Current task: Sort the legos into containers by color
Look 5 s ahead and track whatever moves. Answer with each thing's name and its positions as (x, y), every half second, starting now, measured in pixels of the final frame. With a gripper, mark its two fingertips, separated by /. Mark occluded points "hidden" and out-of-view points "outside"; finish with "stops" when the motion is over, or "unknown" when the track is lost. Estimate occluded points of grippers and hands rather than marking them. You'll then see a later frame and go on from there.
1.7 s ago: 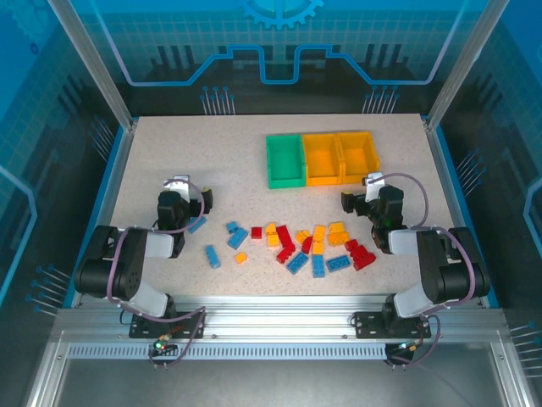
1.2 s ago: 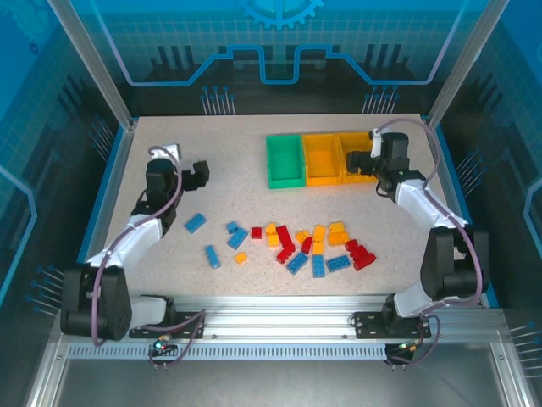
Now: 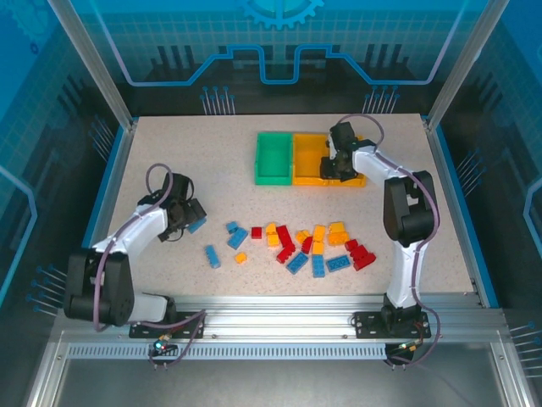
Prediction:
green bin: (274, 159) (267, 163) (260, 168) (253, 173) stops
yellow bin: (311, 159) (304, 163) (297, 167) (290, 171) stops
yellow bin: (347, 160) (341, 163) (334, 166) (328, 169) stops
long blue brick: (196, 223) (195, 223) (194, 224) (194, 224) hidden hidden hidden hidden (254, 181) hidden (254, 181)
long blue brick: (338, 263) (338, 263) (338, 263) (338, 263) (338, 263) (338, 263) (338, 263) (338, 263) (338, 263) (337, 262) (298, 196)
robot's left gripper: (169, 230)/(195, 215) (179, 232)/(203, 216) (182, 236)/(204, 221) (184, 234)/(199, 223) (199, 194)/(215, 185) (233, 167)/(251, 163) (244, 170)/(262, 167) (245, 173)/(268, 170) (240, 177)/(266, 174) (230, 184)/(258, 181) (212, 204)/(240, 198)
robot's right gripper: (325, 175)/(332, 175) (314, 179)/(319, 178) (310, 181)/(316, 181) (307, 185)/(313, 185) (300, 182)/(321, 183) (313, 222)/(335, 222) (335, 260)/(358, 268) (332, 257)/(352, 273) (331, 255)/(347, 270) (335, 257)/(342, 262) (297, 191)/(305, 194)

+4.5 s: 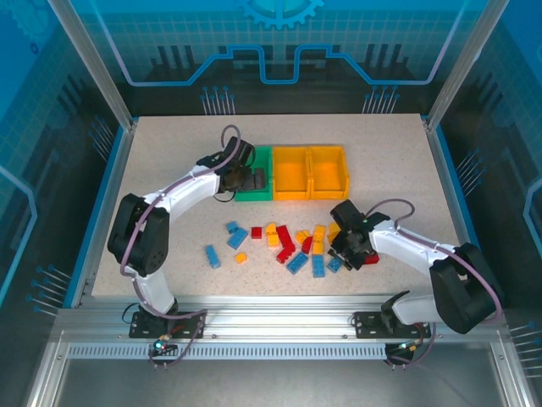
long blue brick: (337, 262) (298, 196) (263, 171) (247, 179) (252, 182) (261, 182) stops
long blue brick: (213, 256) (213, 256) (213, 256) (213, 256) (215, 252) (218, 247) (213, 221) stops
small blue brick: (232, 227) (232, 227) (232, 227) (232, 227) (232, 227) (232, 227) (231, 207) stops
robot's left gripper: (230, 185)/(258, 182) (211, 205)/(240, 199) (194, 240)/(222, 227) (198, 259)/(222, 246) (210, 257)/(223, 249) (210, 246)/(218, 241) (224, 180)/(234, 176) (220, 166)/(237, 161) (194, 218)/(216, 208) (205, 227)/(223, 219) (212, 221)/(222, 216)
robot's right gripper: (335, 256)/(342, 262) (296, 190)/(304, 193) (252, 160)/(260, 161) (244, 167)/(258, 170) (244, 162)/(265, 166) (321, 201)/(343, 205) (354, 243)/(377, 253) (360, 261)/(379, 275) (356, 255)/(374, 270) stops

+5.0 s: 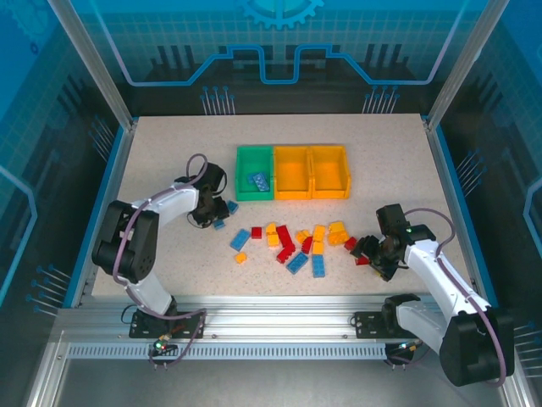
long blue brick: (216, 219) hidden (247, 182) stops
long red brick: (367, 259) (367, 259) (367, 261) (367, 263) (365, 235) (341, 180) (330, 168) (331, 174) stops
robot's left gripper: (212, 221)/(222, 217) (232, 152)/(242, 148) (246, 167)/(259, 164) (243, 173)/(259, 169) (227, 188)/(250, 181) (212, 214)/(239, 204) (213, 229)/(241, 221) (216, 213)/(244, 210) (219, 207)/(243, 208) (227, 209)/(236, 210) (220, 199)/(230, 199)
robot's right gripper: (356, 256)/(374, 271) (357, 258)/(373, 272) (356, 255)/(372, 269) (360, 259)/(369, 267) (363, 240)/(369, 243) (334, 174)/(340, 175) (325, 169)/(333, 171) (320, 165)/(341, 170) (324, 166)/(346, 172) (328, 165)/(350, 171) (331, 176)/(353, 182)

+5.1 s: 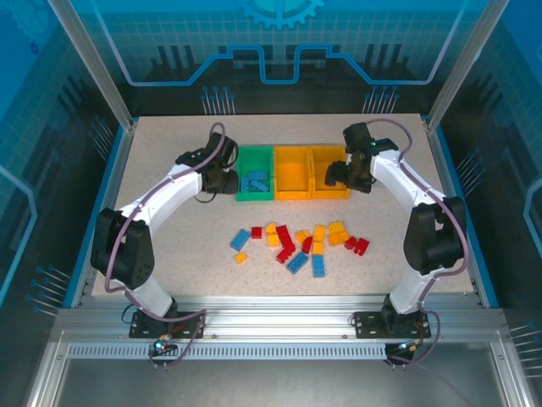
small yellow brick: (336, 227) (336, 227) (336, 227) (337, 226) hidden (293, 178) (296, 176) stops
robot's left gripper: (222, 186)/(231, 186) (245, 167)/(254, 167) (241, 173)/(264, 172) (229, 182)/(255, 180) (219, 212)/(245, 208) (223, 229)/(248, 226) (229, 237)/(250, 236) (231, 242)/(248, 242) (234, 234)/(243, 235) (243, 180)/(252, 180) (245, 175)/(254, 174)
robot's right gripper: (331, 183)/(354, 188) (324, 219)/(344, 219) (325, 229)/(343, 228) (329, 225)/(341, 224) (301, 173)/(312, 175) (290, 165)/(302, 168) (285, 169)/(303, 174) (317, 170)/(337, 177) (348, 210)/(370, 219) (353, 241)/(372, 251) (353, 240)/(365, 247)

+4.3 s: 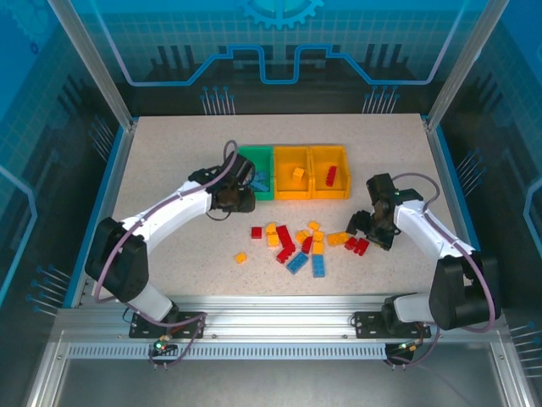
robot's left gripper: (239, 204)/(248, 204) (244, 174)/(253, 174) (246, 175)/(255, 175) (245, 175)/(255, 175) (245, 175)/(255, 175) (246, 175)/(256, 175) (246, 179)/(256, 178) (246, 181)/(256, 181) (243, 182)/(259, 181) (238, 183)/(265, 180) (239, 198)/(259, 195)
robot's right gripper: (353, 233)/(374, 243) (353, 241)/(368, 250) (353, 240)/(367, 248) (357, 239)/(374, 251) (355, 237)/(373, 249) (355, 237)/(376, 252) (360, 245)/(381, 259) (358, 241)/(378, 255) (355, 240)/(374, 254) (356, 240)/(373, 254) (354, 237)/(370, 250)

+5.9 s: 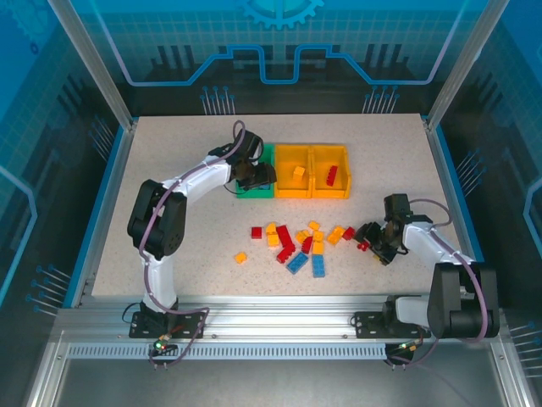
small red brick: (364, 244) (367, 244) (368, 240) (347, 184) (335, 179) (332, 183) stops
small yellow brick: (240, 258) (240, 258) (240, 258) (240, 258) (240, 258) (240, 258) (239, 259) hidden hidden (288, 183) (292, 186)
robot's left gripper: (259, 184)/(272, 180) (252, 186)/(269, 181) (228, 204)/(255, 198) (214, 235)/(242, 226) (218, 258)/(246, 248) (226, 268)/(250, 258) (230, 266)/(244, 261) (245, 232)/(257, 229) (283, 160)/(294, 158) (280, 166)/(296, 164) (269, 171)/(296, 167)
robot's right gripper: (358, 241)/(373, 255) (358, 242)/(374, 255) (365, 236)/(373, 241) (350, 177)/(357, 181) (326, 168)/(341, 175) (321, 161)/(344, 170) (343, 174)/(366, 184) (348, 199)/(371, 208) (340, 227)/(362, 237) (329, 235)/(350, 249) (326, 235)/(344, 247)

